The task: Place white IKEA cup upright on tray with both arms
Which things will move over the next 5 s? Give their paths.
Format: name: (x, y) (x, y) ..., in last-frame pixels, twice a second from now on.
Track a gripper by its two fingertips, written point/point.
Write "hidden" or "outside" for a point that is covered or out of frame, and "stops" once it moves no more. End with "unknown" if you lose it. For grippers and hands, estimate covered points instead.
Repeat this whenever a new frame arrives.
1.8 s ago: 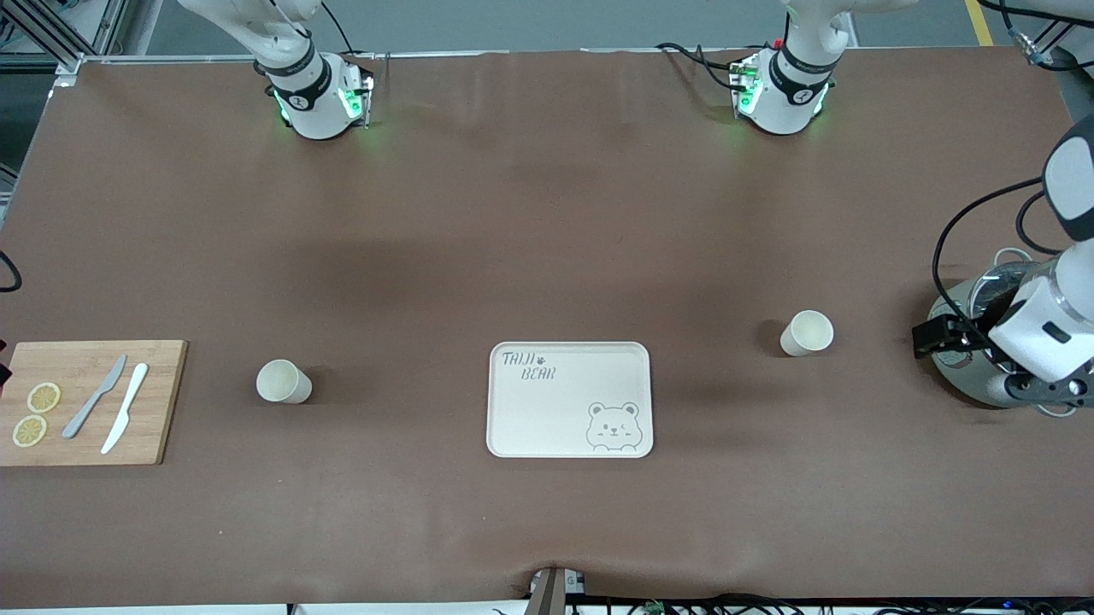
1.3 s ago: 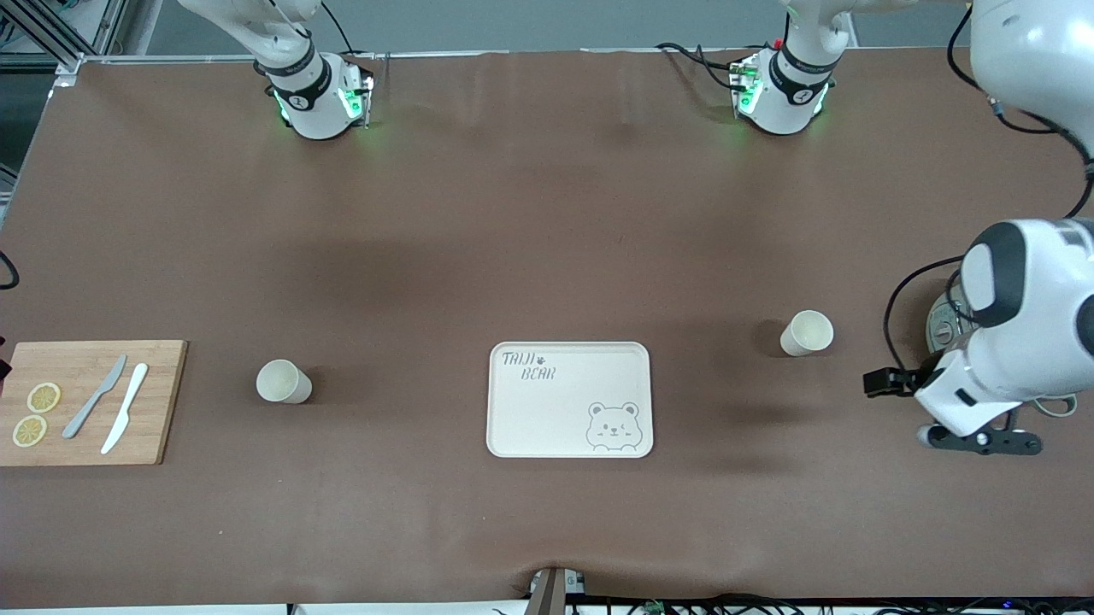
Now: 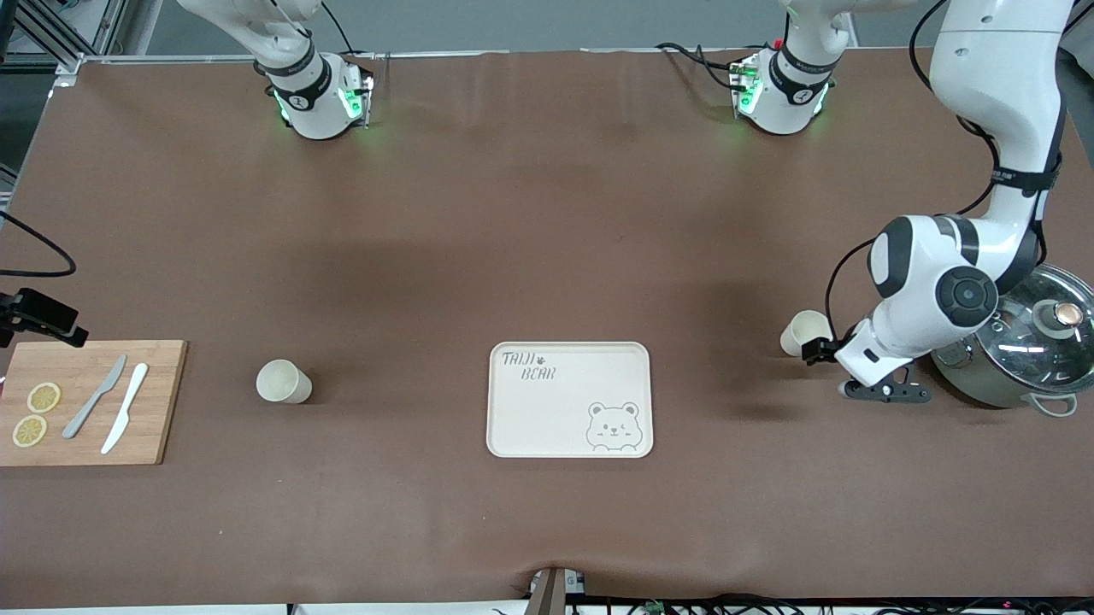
white cup: (807, 333) (807, 333) (807, 333) (807, 333) (807, 333) (807, 333) (809, 334) (811, 335) (816, 341) (755, 341) (683, 338)
robot's left gripper: (810, 361)/(859, 364) (825, 341)/(874, 343) (819, 326)/(867, 329) (812, 326)/(860, 329) (805, 332)/(851, 335) (804, 332)/(849, 336) (806, 334)/(839, 336) (820, 339)/(822, 339) (837, 349)/(839, 349) (774, 350)/(776, 350) (695, 346)/(698, 346)
robot's right gripper: (14, 342)/(82, 341) outside/(68, 343) (64, 341)/(133, 334) (89, 321)/(157, 311) (96, 332)/(161, 321) (92, 338)/(157, 327) (89, 341)/(153, 333) (72, 340)/(134, 335) (17, 272)/(81, 273) (68, 237)/(135, 229) (67, 220)/(138, 213)

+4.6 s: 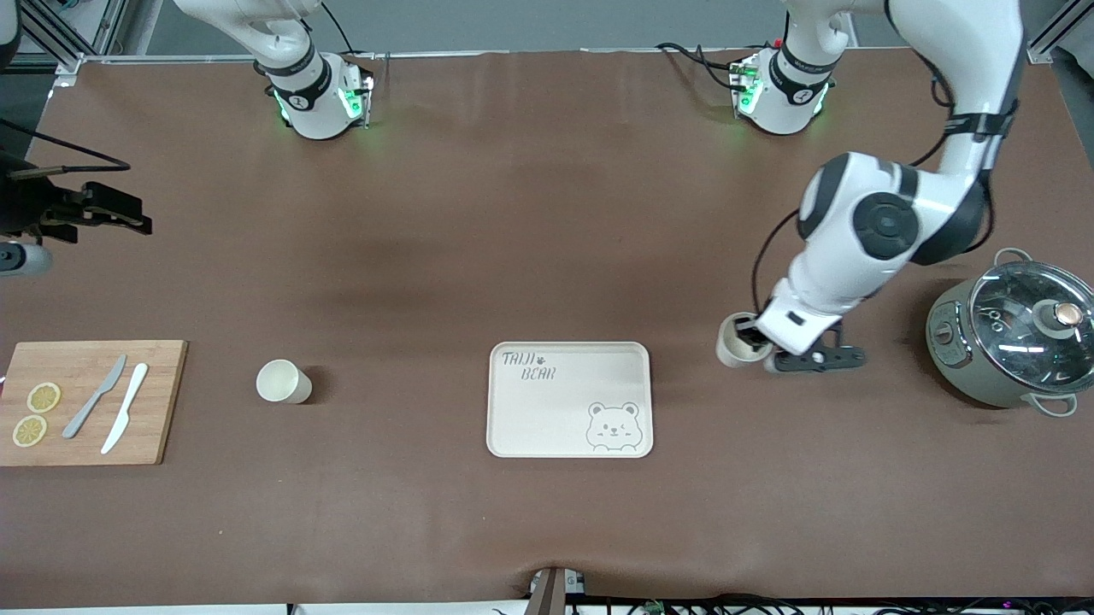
white cup: (740, 340) (675, 341) (629, 355) (627, 373) (623, 385) (616, 388) stops
robot's left gripper: (757, 347)/(759, 347) (687, 346)/(690, 345) (644, 362)/(646, 362) (647, 392)/(649, 391) (639, 389)/(641, 389) (630, 392)/(632, 392) (624, 398)/(626, 398) (622, 397)/(624, 397) (604, 396)/(632, 392) (600, 391)/(647, 380) (609, 387)/(656, 375)
robot's right gripper: (79, 235)/(146, 226) (69, 220)/(139, 213) (83, 214)/(153, 204) (78, 221)/(149, 212) (41, 266)/(119, 258) (63, 285)/(135, 276) (82, 311)/(153, 300) (95, 315)/(167, 302) (109, 343)/(182, 332) (108, 397)/(175, 387) (165, 387)/(222, 380)

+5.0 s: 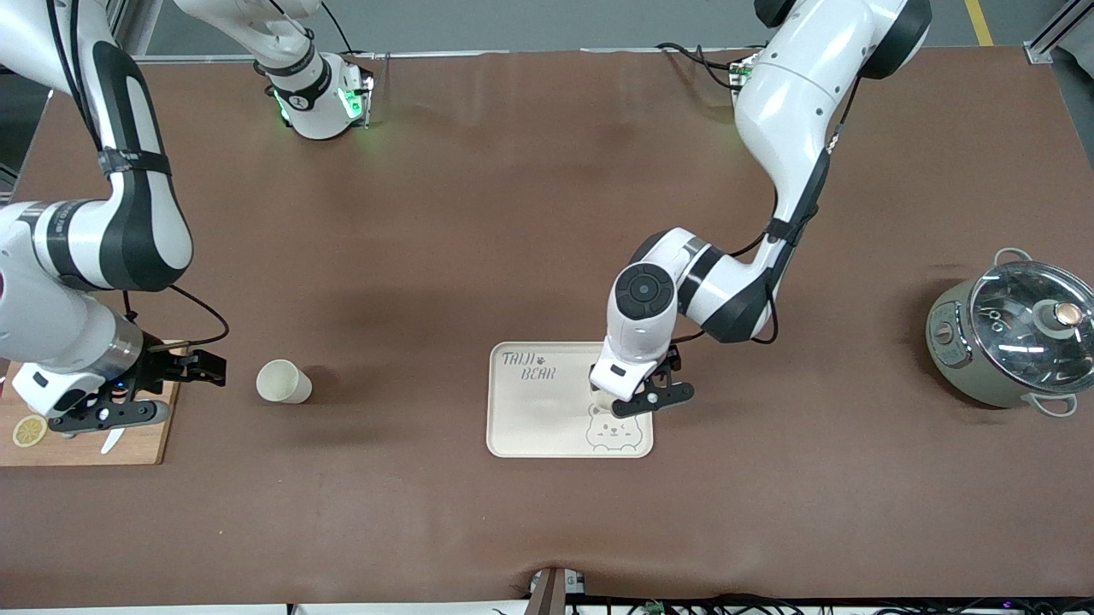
white cup: (284, 381) (284, 381) (284, 381) (284, 381) (284, 381) (284, 381) (284, 381) (284, 381) (281, 381) (311, 384) (349, 388)
robot's left gripper: (609, 387)/(656, 376) (649, 386)/(701, 376) (744, 395)/(802, 396) (834, 417)/(893, 412) (893, 366)/(959, 358) (897, 272)/(968, 268) (919, 293)/(988, 292) (925, 290)/(995, 289) (933, 242)/(1005, 242) (940, 249)/(1012, 257) (943, 273)/(1016, 283)
robot's right gripper: (165, 388)/(222, 380) (195, 376)/(247, 369) (204, 381)/(255, 373) (197, 396)/(249, 388) (212, 399)/(261, 390) (230, 394)/(278, 384) (239, 391)/(286, 382) (249, 391)/(283, 384) (267, 389)/(269, 389) (261, 391)/(264, 391) (337, 384)/(339, 385)

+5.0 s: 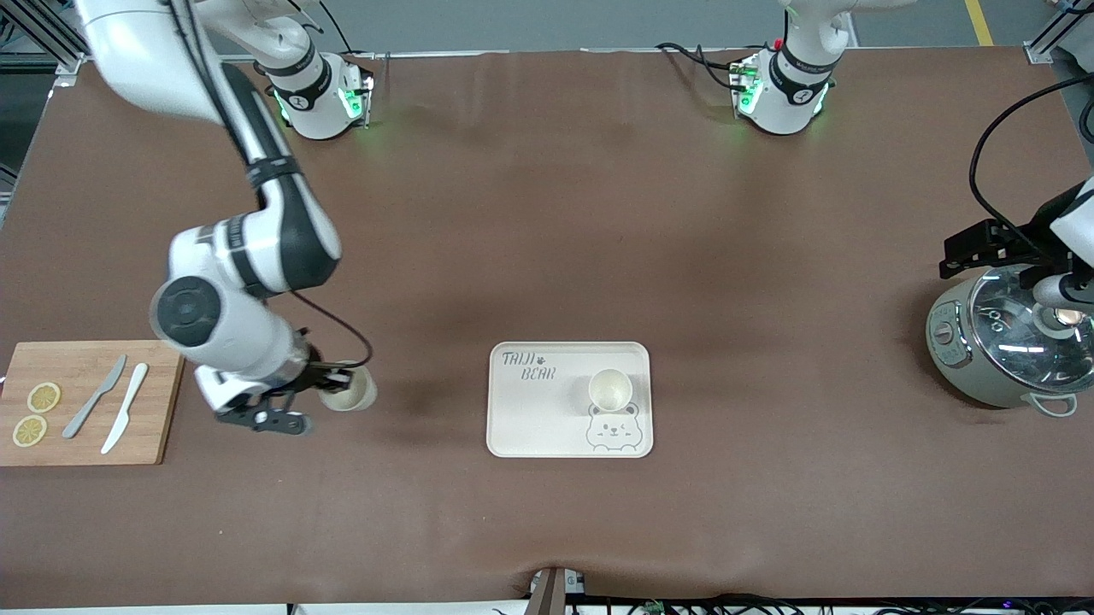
white cup: (349, 388) (418, 388) (488, 388) (518, 387) (525, 385) stops
robot's left gripper: (943, 273)/(1017, 282) (877, 276)/(950, 284) (872, 277)/(946, 285) (856, 273)/(930, 284) (847, 277)/(920, 288) stops
robot's right gripper: (335, 385)/(338, 385) (433, 382)/(436, 383) (488, 388)/(490, 389) (516, 377)/(518, 378) (519, 376)/(524, 378) (492, 363)/(530, 380) (334, 248)/(396, 263) (112, 216)/(177, 219) (69, 239)/(133, 236) (40, 211)/(107, 208) (37, 213)/(105, 210)

